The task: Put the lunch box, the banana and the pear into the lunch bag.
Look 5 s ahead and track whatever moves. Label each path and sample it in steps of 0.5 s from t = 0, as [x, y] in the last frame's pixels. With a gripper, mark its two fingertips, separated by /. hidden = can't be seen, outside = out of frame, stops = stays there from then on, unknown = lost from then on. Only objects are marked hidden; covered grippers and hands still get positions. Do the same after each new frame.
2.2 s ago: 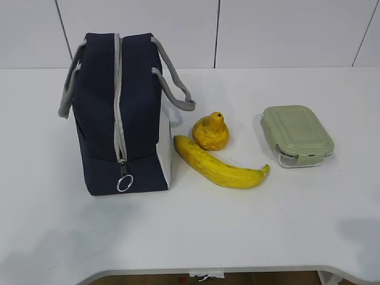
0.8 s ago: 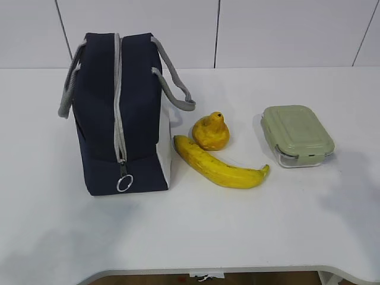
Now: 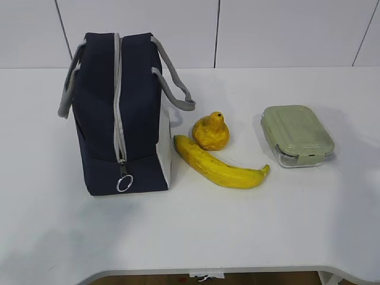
glass lunch box with green lid: [297, 136] [297, 136] [297, 136] [297, 136] [297, 136] [297, 136] [297, 136] [296, 136] [291, 135] [291, 133] [297, 97]
robot's right gripper: outside outside [362, 108]/[375, 121] [354, 103]/[366, 117] [323, 116]/[336, 133] [312, 119]/[324, 135] [306, 122]/[319, 138] [302, 126]/[313, 141] [303, 125]/[310, 136] [302, 123]/[310, 135] [315, 91]/[323, 104]

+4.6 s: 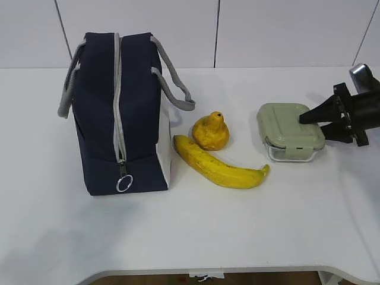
navy lunch bag: [123, 114] [123, 114] [123, 114] [123, 114] [123, 114] [122, 115] [120, 116] [113, 115] [105, 113] stops
glass lunch box with green lid: [291, 132] [299, 83] [271, 54] [217, 42] [195, 28] [172, 24] [146, 33] [136, 46] [139, 34] [124, 12] [123, 37]
robot's left gripper: outside outside outside outside/[9, 72] [57, 83]/[75, 70] [77, 84]/[86, 77] [78, 95]/[79, 94] [75, 81]/[76, 81] [71, 84]/[72, 83] stops
robot's right gripper: [304, 121]/[311, 133] [319, 76]/[326, 90] [287, 37]/[295, 54] [221, 21]/[229, 42] [214, 5]/[220, 28] [191, 3]/[200, 26] [161, 9]/[172, 31] [151, 27]/[162, 48] [160, 20]/[168, 42] outside/[156, 14] [144, 27]/[154, 46]

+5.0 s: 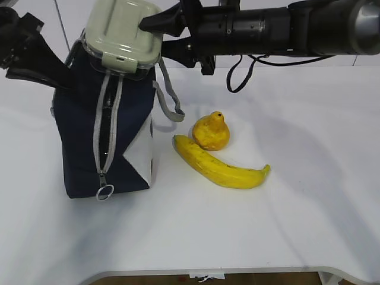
navy lunch bag: [106, 115] [109, 114] [110, 112] [104, 112] [100, 114] [100, 120] stops
glass lunch box with green lid: [123, 37] [137, 81] [120, 88] [106, 94] [97, 105] [100, 118] [102, 122] stops
robot's left gripper: [71, 84]/[72, 83] [71, 84]/[72, 83] [75, 79]/[75, 79] [74, 80]/[75, 80] [73, 82]/[74, 81] [70, 100]/[71, 99] [71, 102]/[72, 101] [71, 102]/[72, 102] [71, 103]/[72, 102] [68, 105]/[69, 105] [67, 106]/[68, 106]
robot's right gripper: [144, 27]/[154, 46] [159, 79]/[172, 88] [126, 74]/[141, 84] [109, 81]/[125, 90] [104, 94]/[119, 103] [107, 105]/[122, 113] [109, 109]/[129, 118] [124, 107]/[145, 111] [151, 92]/[173, 90] [194, 123]/[216, 116] [213, 166]/[234, 157]

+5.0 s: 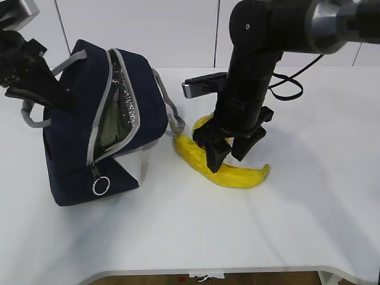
navy lunch bag: [99, 122] [99, 122] [99, 122] [99, 122] [99, 122] [100, 122] [102, 121] [103, 118] stops
glass lunch box with green lid: [101, 123] [101, 123] [101, 123] [101, 123] [101, 123] [101, 123] [103, 123] [103, 125] [102, 126] [104, 129] [103, 131]
yellow banana: [218, 168] [219, 168] [225, 171] [219, 163] [210, 123] [167, 64] [130, 95] [126, 100] [121, 106] [113, 113] [110, 115]
yellow pear: [211, 132] [211, 132] [220, 129] [226, 129] stops
robot's left gripper: [67, 106]/[68, 106] [67, 107]/[68, 106] [67, 107]/[68, 106] [66, 107]/[67, 107] [66, 107]/[67, 107] [69, 105]/[69, 105] [75, 99]/[76, 98] [77, 90]/[78, 90] [75, 84]/[75, 84] stops
robot's right gripper: [213, 166]/[234, 157] [212, 170]/[233, 160] [212, 181]/[232, 172] [210, 174]/[221, 169] [197, 133]/[210, 130] [151, 57]/[165, 59] [116, 85]/[129, 89] [114, 95]/[126, 98] [103, 92]/[118, 97] [102, 82]/[132, 90] [163, 68]/[189, 65]

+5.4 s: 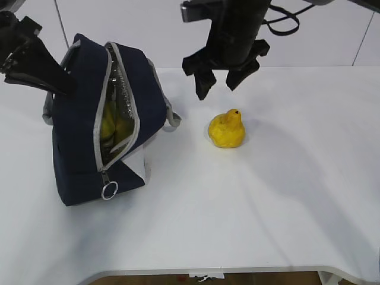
yellow pear: [227, 129] [227, 129] [227, 129] [226, 127] [187, 98] [125, 95] [118, 99] [112, 103] [118, 115] stops
robot's left gripper: [70, 90]/[71, 89] [70, 90]/[71, 90] [70, 90]/[71, 90] [70, 91]/[70, 90] [60, 100]/[60, 99] [59, 100]/[60, 100] [66, 93]/[67, 93] stops
robot's right gripper: [202, 96]/[228, 88] [230, 108]/[255, 100] [221, 122]/[244, 117] [227, 118]/[239, 116] [194, 73]/[206, 75] [138, 82]/[149, 87] [115, 84]/[126, 88] [109, 72]/[135, 79] [155, 69]/[180, 70] [147, 88]/[170, 92] [152, 93]/[165, 95]

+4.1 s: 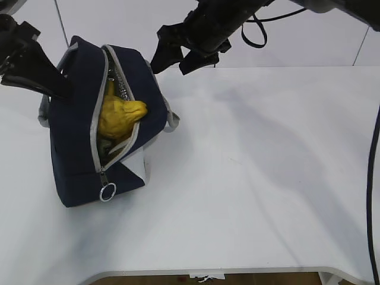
navy lunch bag: [103, 120] [103, 120] [103, 120] [103, 120] [111, 117] [127, 112] [183, 104] [192, 107] [200, 110] [203, 116] [203, 122]
glass lunch box with green lid: [102, 136] [102, 136] [102, 136] [102, 136] [110, 135] [118, 134] hidden hidden hidden hidden hidden
yellow banana: [107, 121] [107, 121] [107, 121] [107, 121] [118, 119] [134, 115] [184, 101] [195, 106] [201, 109] hidden hidden
yellow pear: [119, 117] [119, 117] [119, 117] [119, 117] [128, 114] [143, 107] [190, 86] [197, 92] [201, 95] hidden hidden
robot's left gripper: [66, 93]/[67, 93] [66, 93]/[67, 93] [66, 93]/[67, 93] [66, 93]/[67, 93] [66, 94]/[67, 93] [92, 76]/[93, 76] [138, 75]/[138, 74] [156, 74]/[156, 74] [162, 70]/[162, 69] [166, 69]/[181, 60] [128, 70]/[142, 60]
robot's right gripper: [156, 70]/[180, 71] [147, 88]/[170, 92] [152, 93]/[165, 95] [147, 92]/[167, 95] [147, 100]/[159, 103] [177, 80]/[177, 80] [223, 46]/[223, 46] [228, 56]/[229, 56] [219, 53]/[239, 52] [223, 25]/[248, 25] outside

